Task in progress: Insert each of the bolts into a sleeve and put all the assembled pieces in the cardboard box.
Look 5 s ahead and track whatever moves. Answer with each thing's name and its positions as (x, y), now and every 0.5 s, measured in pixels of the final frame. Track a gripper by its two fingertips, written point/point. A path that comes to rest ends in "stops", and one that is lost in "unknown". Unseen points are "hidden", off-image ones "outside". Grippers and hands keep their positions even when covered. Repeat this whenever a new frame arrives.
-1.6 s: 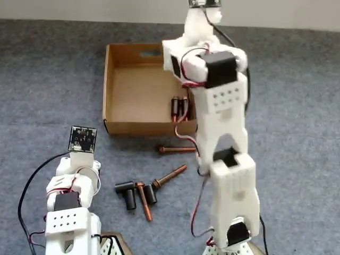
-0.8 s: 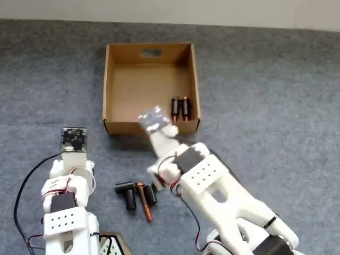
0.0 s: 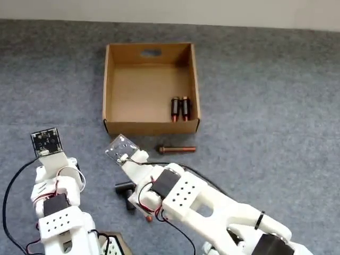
black sleeve: hidden hidden hidden hidden hidden hidden hidden (212, 149) (224, 149) (238, 149) (241, 148)
left gripper: (62, 174)/(69, 173) (60, 175)/(66, 173) (57, 175)/(64, 173) (57, 175)/(64, 173) (58, 175)/(64, 173) (58, 175)/(65, 173) (60, 172)/(67, 171) (68, 161)/(75, 162) (99, 154)/(108, 159) (133, 150)/(142, 161) (151, 163)/(160, 175)
right gripper: (142, 200)/(156, 189) (144, 197)/(155, 190) (152, 194)/(161, 190) (183, 187)/(193, 183) (208, 179)/(219, 176) (210, 172)/(220, 169) (210, 163)/(221, 161) (206, 152)/(219, 151) (218, 148)/(231, 150) (231, 147)/(244, 151) (234, 146)/(247, 149)

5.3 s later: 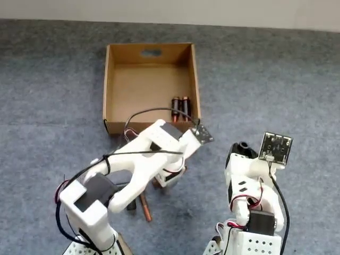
copper bolt: (169, 176) (169, 176) (147, 173) (81, 175) (79, 169) (83, 174) (83, 174) (83, 173) (81, 169) (80, 164) (75, 167)
left gripper: (162, 170)/(171, 183) (165, 174)/(169, 181) (142, 170)/(145, 177) (73, 175)/(77, 181) (72, 169)/(75, 175) (67, 167)/(74, 181) (65, 173)/(78, 176) (64, 175)/(80, 172) (65, 172)/(80, 166) (66, 170)/(79, 161) (65, 167)/(75, 160)

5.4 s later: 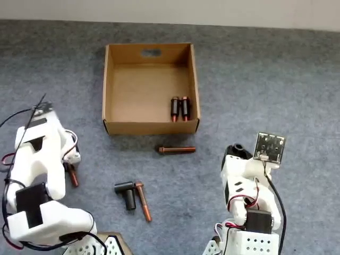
black sleeve: (238, 149) (238, 149) (238, 149) (231, 149) (197, 147) (163, 144) (153, 140) (158, 133) (161, 132) stops
copper bolt: (70, 169) (68, 175) (69, 176) (70, 172) (71, 150) (72, 129) (91, 109) (123, 90) (146, 93) (152, 99) (151, 110)
left gripper: (64, 164)/(72, 161) (61, 167)/(74, 167) (63, 167)/(74, 167) (66, 163)/(75, 163) (67, 145)/(76, 145) (68, 128)/(77, 127) (87, 108)/(98, 107) (117, 87)/(131, 86) (141, 90)/(156, 89) (146, 96)/(161, 96) (145, 108)/(161, 107)
right gripper: (231, 147)/(244, 151) (231, 147)/(244, 151) (231, 147)/(244, 151) (224, 147)/(237, 150) (189, 146)/(202, 144) (155, 144)/(167, 138) (144, 140)/(157, 132) (149, 134)/(163, 126) (152, 134)/(164, 125) stops

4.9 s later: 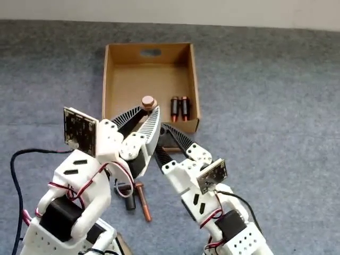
black sleeve: (161, 132) (161, 132) hidden (156, 135) (154, 135) (152, 135) (152, 137) (163, 145) (166, 132) (168, 114) hidden
copper bolt: (149, 109) (162, 111) (162, 116) (156, 128) (152, 125) (147, 119) (152, 134) (164, 145) (167, 132) (169, 114) (165, 105)
left gripper: (142, 108)/(158, 107) (156, 107)/(171, 110) (155, 110)/(171, 114) (149, 121)/(165, 124) (135, 121)/(151, 125) (119, 119)/(135, 124) (100, 119)/(116, 121) (83, 165)/(91, 166) (80, 177)/(86, 178) stops
right gripper: (153, 134)/(165, 124) (153, 134)/(165, 124) (152, 134)/(164, 125) (150, 135)/(163, 126) (147, 135)/(161, 127) (144, 135)/(158, 127) (144, 136)/(158, 127) (153, 144)/(167, 135) (155, 131)/(170, 122) (156, 113)/(172, 104) (156, 104)/(169, 99)

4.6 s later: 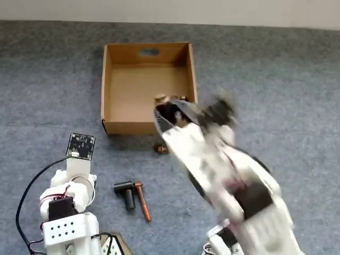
copper bolt: (169, 110) (164, 103) (162, 103) (165, 104) (163, 100) (159, 105) (161, 107) stops
right gripper: (156, 109)/(172, 100) (156, 103)/(169, 99) (158, 102)/(168, 101) (160, 103)/(170, 101) (158, 101)/(168, 99) (154, 105)/(164, 103) (154, 105)/(166, 103) (154, 104)/(168, 101) (164, 105)/(177, 102) (176, 111)/(189, 108) (183, 138)/(196, 133)

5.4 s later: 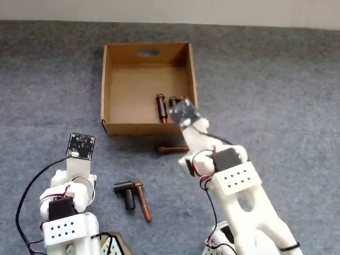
left gripper: (80, 178)/(87, 178) (72, 180)/(78, 180) (55, 184)/(61, 182) stops
right gripper: (186, 173)/(199, 166) (172, 188)/(184, 179) (144, 207)/(153, 196) (127, 211)/(135, 199) (116, 212)/(123, 197) (114, 206)/(122, 191) (112, 200)/(122, 185) (112, 196)/(122, 182) (117, 195)/(125, 181) (121, 194)/(126, 181) (123, 192)/(126, 183)

